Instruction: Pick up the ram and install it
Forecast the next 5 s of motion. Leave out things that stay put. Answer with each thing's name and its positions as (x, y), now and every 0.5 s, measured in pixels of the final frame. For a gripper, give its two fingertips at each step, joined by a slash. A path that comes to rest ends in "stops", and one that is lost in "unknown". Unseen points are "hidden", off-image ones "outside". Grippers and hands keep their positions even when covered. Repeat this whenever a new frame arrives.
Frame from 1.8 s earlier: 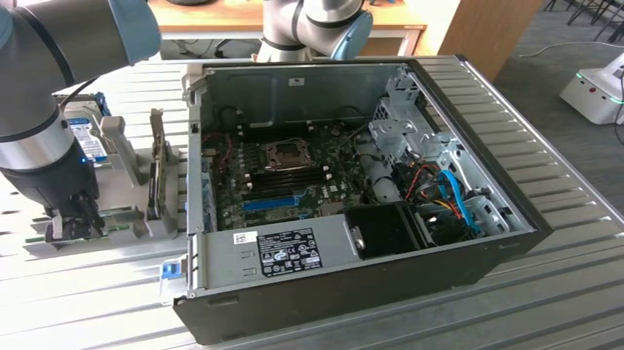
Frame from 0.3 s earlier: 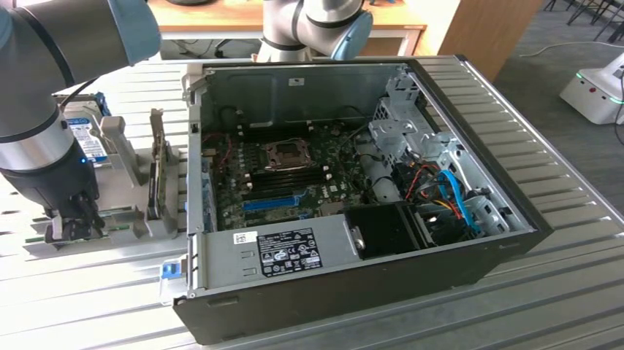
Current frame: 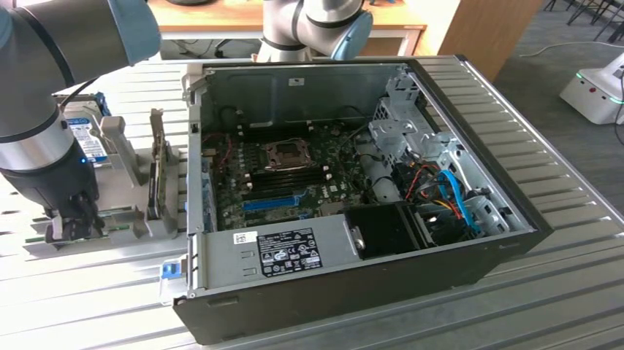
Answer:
green RAM stick: (78, 235) (78, 235) (78, 235) (78, 235) (77, 233) (76, 232) (73, 228) (70, 226) (67, 221) (62, 217) (57, 212)
black robot gripper: (96, 236)/(97, 227) (96, 234)/(96, 229) (95, 233)/(95, 229) (95, 232)/(95, 228) (93, 231)/(93, 227) (91, 229)/(91, 225) (89, 226)/(89, 223) (86, 224)/(86, 220) (82, 219)/(82, 215) (78, 214)/(78, 210) (74, 209)/(74, 205)

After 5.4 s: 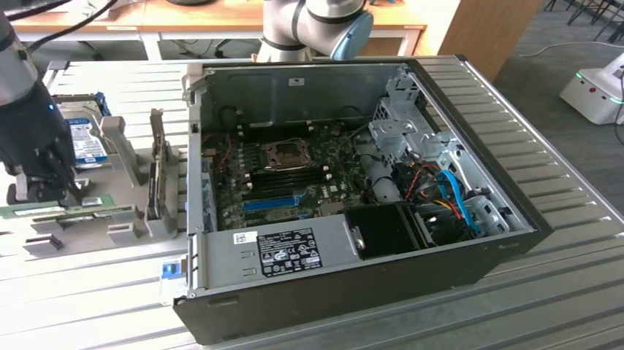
green RAM stick: (54, 208) (49, 202) (45, 195) (39, 188) (34, 181) (28, 173) (22, 166) (17, 159) (12, 152) (8, 145) (3, 138)
black robot gripper: (70, 205)/(70, 201) (65, 199)/(65, 195) (60, 192)/(60, 189) (55, 185)/(55, 181) (49, 177)/(49, 173) (42, 169)/(42, 165) (37, 161)/(37, 158) (32, 154)/(32, 150) (26, 147)/(26, 143) (21, 141)/(21, 137) (17, 134)/(17, 130)

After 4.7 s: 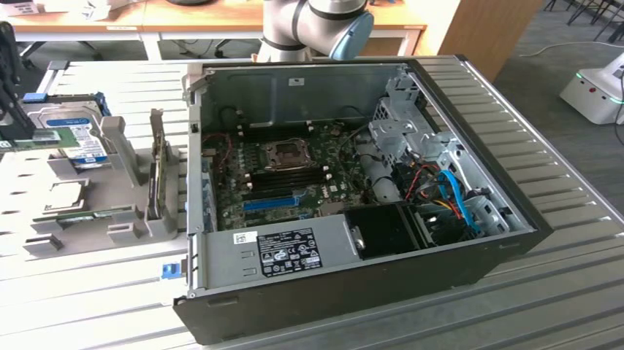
green RAM stick: (6, 142) (1, 135) (0, 133) (1, 132) (3, 131) (11, 131) (19, 130) (26, 130) (34, 129) (41, 128) (47, 128)
black robot gripper: (19, 138)/(19, 134) (15, 131)/(15, 127) (12, 128)/(12, 124) (13, 127)/(13, 123) (16, 126)/(16, 122) (26, 126)/(26, 122) (35, 125)/(35, 121) (44, 124)/(44, 121) (52, 124)/(52, 120) (59, 124)/(59, 120) (66, 123)/(66, 119)

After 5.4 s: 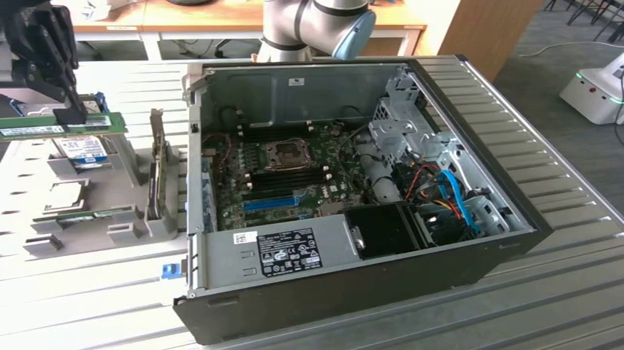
green RAM stick: (53, 127) (60, 127) (68, 126) (75, 125) (84, 125) (94, 124) (103, 123) (112, 123) (122, 122) (132, 122) (142, 121)
black robot gripper: (71, 122)/(71, 119) (79, 122)/(79, 118) (87, 122)/(87, 118) (95, 122)/(95, 118) (105, 121)/(105, 117) (115, 120)/(115, 116) (125, 120)/(125, 116) (134, 119)/(134, 115) (144, 119)/(144, 115) (153, 118)/(153, 114) (164, 117)/(164, 113)

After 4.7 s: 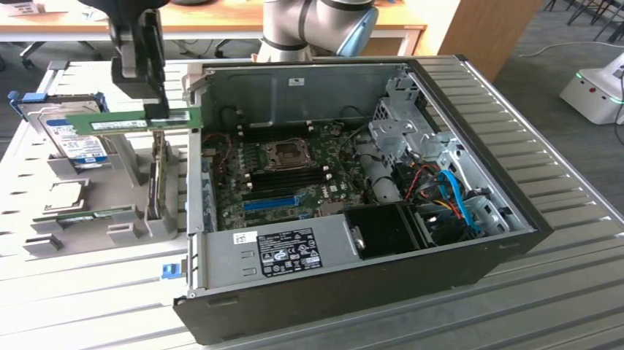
green RAM stick: (136, 122) (146, 121) (156, 121) (166, 120) (177, 118) (188, 118) (200, 117) (212, 117) (224, 116) (239, 115) (254, 114)
black robot gripper: (157, 118)/(157, 114) (168, 117)/(168, 113) (178, 117)/(178, 113) (188, 116)/(188, 112) (199, 116)/(199, 112) (210, 115)/(210, 111) (222, 114)/(222, 110) (233, 113)/(233, 109) (246, 112)/(246, 108) (261, 111)/(261, 107) (276, 110)/(276, 106)

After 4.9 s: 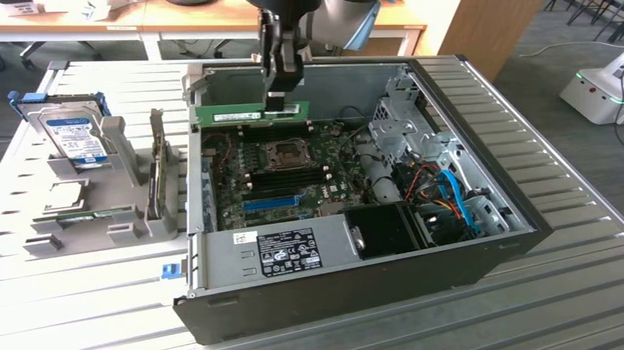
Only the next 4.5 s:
green RAM stick: (253, 114) (262, 113) (272, 113) (280, 112) (286, 112) (287, 112) (288, 113) (288, 117) (287, 121) (287, 125)
black robot gripper: (274, 110)/(274, 106) (284, 109)/(284, 105) (293, 109)/(293, 105) (302, 108)/(302, 105) (308, 108)/(308, 104) (310, 108)/(310, 105) (310, 110)/(310, 106) (310, 113)/(310, 109) (309, 118)/(309, 114) (308, 122)/(308, 118)

